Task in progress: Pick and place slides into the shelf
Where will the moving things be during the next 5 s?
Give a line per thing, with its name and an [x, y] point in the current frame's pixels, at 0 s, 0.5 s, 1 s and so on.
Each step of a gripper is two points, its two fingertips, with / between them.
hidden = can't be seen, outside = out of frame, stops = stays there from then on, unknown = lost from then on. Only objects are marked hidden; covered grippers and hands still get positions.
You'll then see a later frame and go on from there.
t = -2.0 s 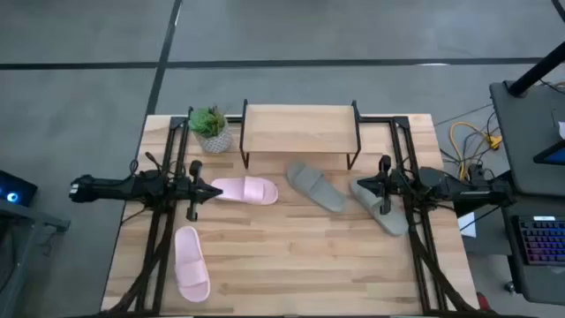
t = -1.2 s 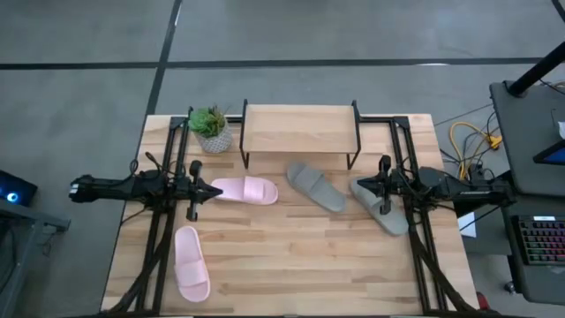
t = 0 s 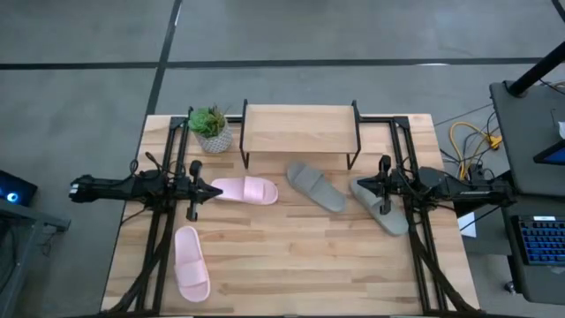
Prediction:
robot's left gripper: [222, 191]/[222, 191] [222, 191]/[222, 191] [222, 191]/[222, 191] [222, 191]/[222, 191] [222, 191]/[222, 191] [219, 185]/[219, 185] [215, 173]/[215, 174] [210, 160]/[212, 173] [216, 160]/[219, 173] stops
robot's right gripper: [357, 182]/[357, 182] [357, 182]/[357, 182] [357, 182]/[357, 182] [357, 182]/[357, 182] [357, 182]/[357, 182] [357, 181]/[357, 181] [365, 172]/[365, 171] [353, 172]/[354, 162] [355, 178]/[356, 168] [370, 192]/[372, 182] [379, 205]/[381, 196]

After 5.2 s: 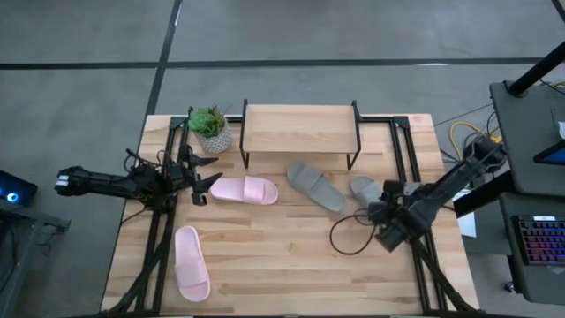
gray slide sandal: [380, 207] [380, 207] [380, 207] [379, 206] [373, 208] [358, 196] [340, 174] [335, 145] [331, 122] stops
robot's right gripper: [378, 207]/[379, 198] [378, 204]/[379, 195] [372, 202]/[373, 195] [373, 197]/[374, 194] [368, 198]/[368, 197] [355, 188]/[355, 188] [345, 159]/[345, 159] [341, 132]/[341, 132] [333, 105]/[333, 105] [328, 104]/[329, 104] [334, 103]/[334, 103]

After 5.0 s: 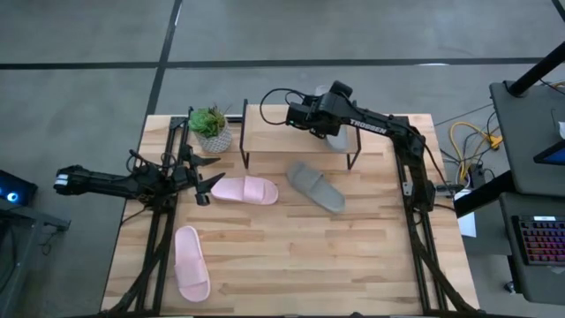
robot's right gripper: [334, 103]/[334, 103] [339, 106]/[339, 106] [341, 109]/[341, 109] [337, 116]/[340, 109] [331, 118]/[337, 108] [330, 118]/[336, 107] [334, 140]/[341, 127] [332, 172]/[336, 160] [320, 191]/[321, 179] [317, 194]/[317, 183] [317, 194]/[317, 183]

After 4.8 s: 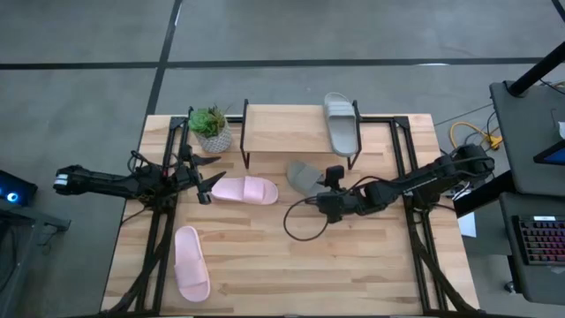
robot's right gripper: [318, 194]/[318, 182] [315, 194]/[315, 183] [313, 191]/[312, 180] [313, 187]/[312, 177] [312, 184]/[311, 174] [309, 185]/[308, 174] [307, 184]/[306, 174] stops

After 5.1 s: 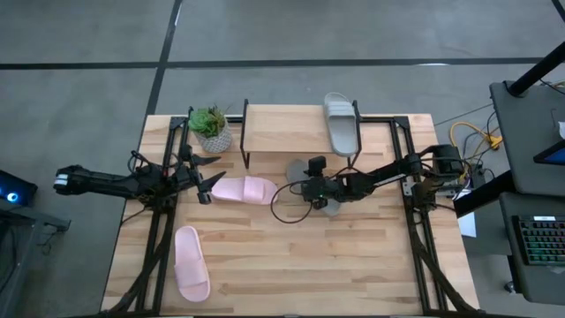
gray slide sandal: [313, 187] [313, 187] [313, 186] [313, 186] [313, 186] [312, 190] [311, 194] [310, 197] [310, 199] [309, 194] [308, 187]
robot's right gripper: [305, 182]/[304, 172] [304, 180]/[304, 174] [304, 178]/[304, 176] [304, 177]/[304, 176] [304, 178]/[304, 177] [304, 181]/[304, 180] [304, 183]/[304, 182] [304, 185]/[304, 184] [304, 187]/[304, 186] [305, 185]/[305, 184] [304, 176]/[304, 175]

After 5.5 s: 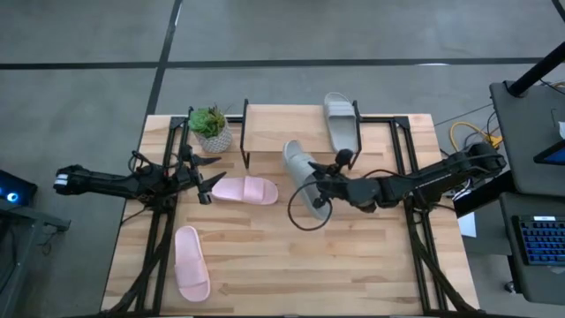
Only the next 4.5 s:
gray slide sandal: [306, 180] [309, 172] [310, 144] [308, 132] [309, 122] [312, 117] [312, 114] [307, 113] [311, 114] [313, 118]
robot's right gripper: [307, 164]/[308, 163] [312, 155]/[313, 153] [317, 128]/[318, 127] [313, 113]/[314, 112] [314, 104]/[315, 103] [315, 99]/[316, 97] [314, 93]/[314, 93] [302, 97]/[302, 97] [308, 97]/[308, 97] [308, 103]/[308, 103]

